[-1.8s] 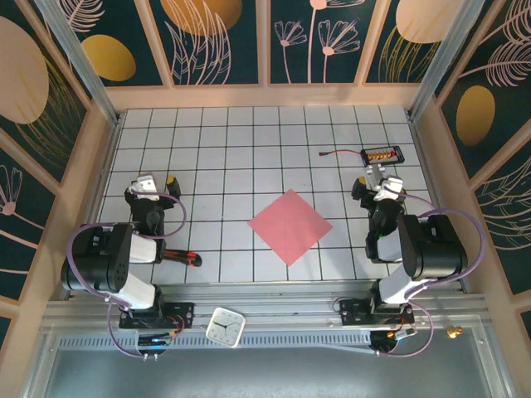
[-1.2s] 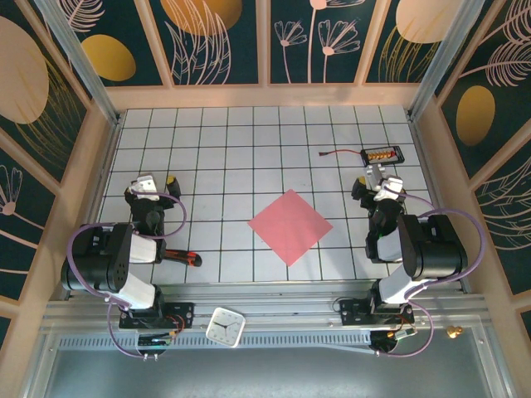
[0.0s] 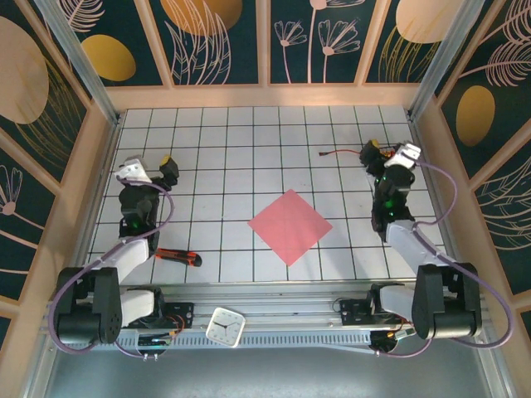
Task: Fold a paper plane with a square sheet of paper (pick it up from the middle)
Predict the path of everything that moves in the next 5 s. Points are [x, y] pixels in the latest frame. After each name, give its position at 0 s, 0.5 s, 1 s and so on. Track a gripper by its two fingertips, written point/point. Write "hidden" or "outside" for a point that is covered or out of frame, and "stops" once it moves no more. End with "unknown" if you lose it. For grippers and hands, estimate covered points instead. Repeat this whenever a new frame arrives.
pink square paper sheet: [290, 226] [290, 226] [290, 226] [270, 215] [253, 206] [253, 205] [254, 204] [255, 206] [255, 206] [259, 207] [260, 207]
robot's left gripper: [139, 163]/[166, 156] [255, 193]/[270, 196] [298, 204]/[305, 207] [270, 191]/[276, 192] [241, 189]/[266, 192] [241, 198]/[267, 205] [243, 199]/[265, 206] [241, 197]/[266, 204] [238, 207]/[262, 214] [242, 207]/[263, 212] [247, 191]/[273, 198]
robot's right gripper: [375, 143]/[400, 154] [315, 190]/[334, 194] [330, 195]/[347, 200] [332, 193]/[348, 198] [329, 194]/[349, 200] [325, 191]/[349, 198] [325, 191]/[350, 198] [324, 193]/[348, 199] stops

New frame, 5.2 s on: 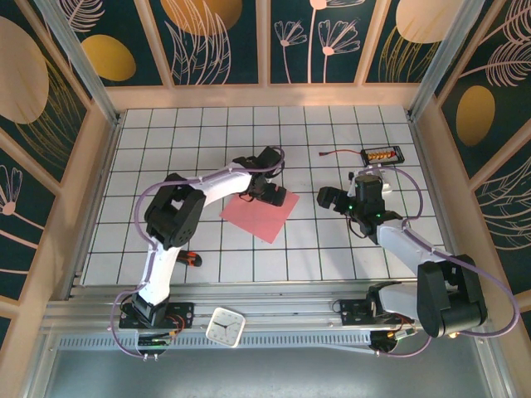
pink square paper sheet: [260, 207] [258, 204] [265, 211] [267, 210] [267, 210] [271, 214] [281, 196] [281, 199] [276, 213] [272, 216] [269, 218]
robot's left gripper: [251, 191]/[276, 199] [252, 194]/[273, 201] [250, 195]/[273, 202] [253, 207]/[279, 215] [255, 208]/[278, 214] [258, 209]/[276, 214] [282, 201]/[288, 201] [272, 201]/[275, 199] [267, 213]/[271, 211] [260, 218]/[273, 211] [255, 220]/[265, 217]
robot's right gripper: [322, 194]/[346, 200] [322, 194]/[346, 200] [322, 194]/[346, 200] [321, 195]/[345, 202] [321, 197]/[344, 203] [321, 197]/[344, 203] [321, 196]/[345, 202] [303, 193]/[318, 195] [283, 214]/[285, 215] [279, 222]/[280, 223] [278, 221]/[279, 222]

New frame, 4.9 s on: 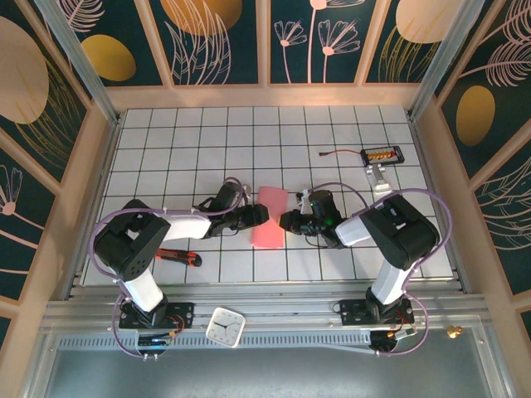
robot's left gripper: [255, 219]/[267, 215] [258, 221]/[263, 220] [260, 222]/[265, 221] [259, 222]/[266, 220] [247, 222]/[265, 219] [258, 222]/[271, 222] [261, 227]/[267, 226] stops
robot's right gripper: [278, 222]/[279, 222] [280, 215]/[284, 216] [283, 213]/[289, 215] [277, 214]/[280, 215] [278, 214]/[280, 215] [278, 214]/[280, 215] [288, 204]/[293, 206] [286, 209]/[292, 211] [281, 207]/[284, 208] [280, 206]/[284, 207] [289, 197]/[292, 198]

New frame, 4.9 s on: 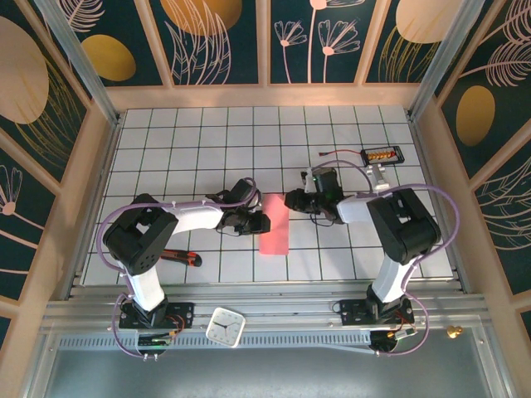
robot's right gripper: [285, 201]/[288, 201] [298, 193]/[302, 194] [281, 203]/[283, 203] [280, 205]/[282, 205] [279, 202]/[282, 202] [282, 207]/[285, 208] [279, 217]/[280, 217] [280, 222]/[281, 222] [295, 202]/[295, 202] [287, 206]/[287, 206] [287, 206]/[288, 206]

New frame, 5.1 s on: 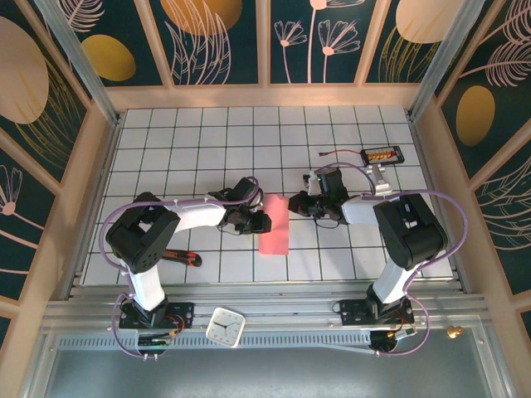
robot's left gripper: [261, 230]/[267, 229] [260, 230]/[267, 229] [260, 230]/[267, 229] [260, 230]/[267, 229] [260, 230]/[267, 229] [260, 230]/[267, 229] [260, 229]/[268, 229] [248, 223]/[264, 222] [268, 217]/[270, 217] [261, 226]/[262, 226] [266, 222]/[268, 221]
robot's right gripper: [288, 206]/[288, 206] [290, 205]/[291, 205] [289, 206]/[290, 206] [280, 214]/[280, 214] [280, 216]/[280, 216] [280, 218]/[280, 218] stops

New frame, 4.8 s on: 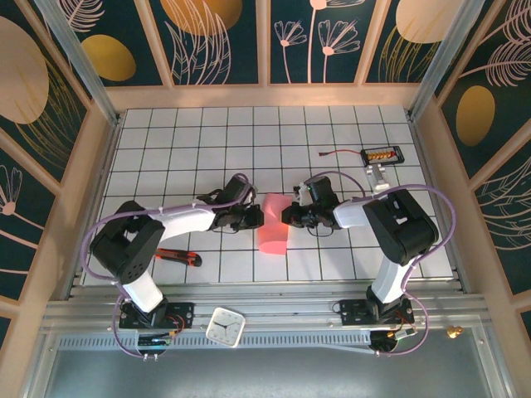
robot's left gripper: [260, 222]/[262, 221] [263, 236]/[264, 236] [261, 238]/[261, 237] [259, 244]/[259, 244] [258, 247]/[258, 246] [253, 248]/[253, 248] [268, 216]/[268, 215] [264, 211]/[265, 211] [270, 198]/[270, 197] [265, 200]/[265, 199] [261, 200]/[262, 199]

